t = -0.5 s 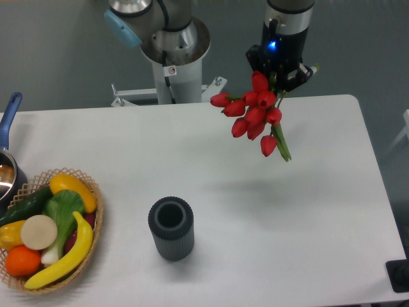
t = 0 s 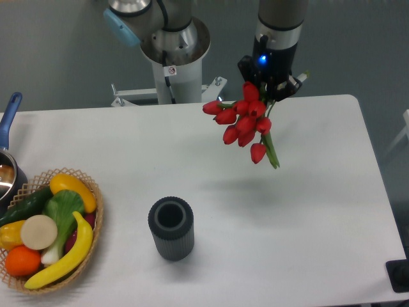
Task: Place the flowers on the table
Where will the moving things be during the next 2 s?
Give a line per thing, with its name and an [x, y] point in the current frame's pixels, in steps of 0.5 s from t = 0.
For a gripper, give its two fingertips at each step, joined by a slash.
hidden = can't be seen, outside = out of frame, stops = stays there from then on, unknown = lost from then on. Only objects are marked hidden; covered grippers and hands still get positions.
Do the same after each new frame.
bunch of red tulips: [250, 118] [237, 131] [226, 153] [223, 180] [221, 187]
robot gripper: [263, 98]/[272, 103] [251, 113]/[259, 117] [240, 136]/[248, 141] [230, 151]/[244, 160] [225, 151]/[252, 170]

